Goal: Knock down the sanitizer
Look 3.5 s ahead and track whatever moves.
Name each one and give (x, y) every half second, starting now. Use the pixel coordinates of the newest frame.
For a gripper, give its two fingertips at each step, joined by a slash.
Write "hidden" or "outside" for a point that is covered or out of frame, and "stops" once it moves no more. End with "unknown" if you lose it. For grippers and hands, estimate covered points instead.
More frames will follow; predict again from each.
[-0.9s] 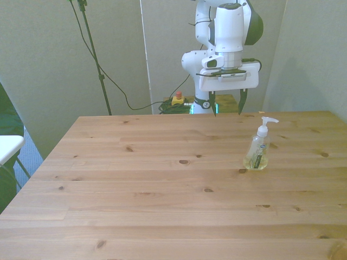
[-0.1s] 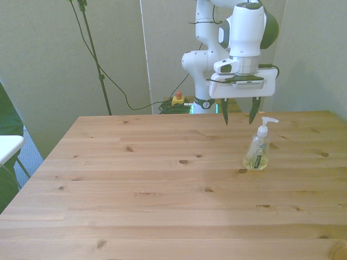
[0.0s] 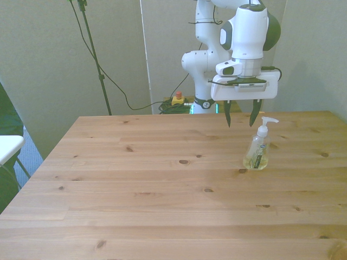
clear sanitizer pump bottle: (258, 148) (258, 148) (258, 148) (268, 154) (285, 182) (288, 188) stops
robot gripper: (229, 127)/(250, 127) (236, 138)/(247, 138) (244, 145)/(247, 146) (252, 155)/(254, 155) (256, 158)/(258, 158) (249, 149)/(257, 148) (240, 136)/(256, 135) (233, 126)/(255, 125)

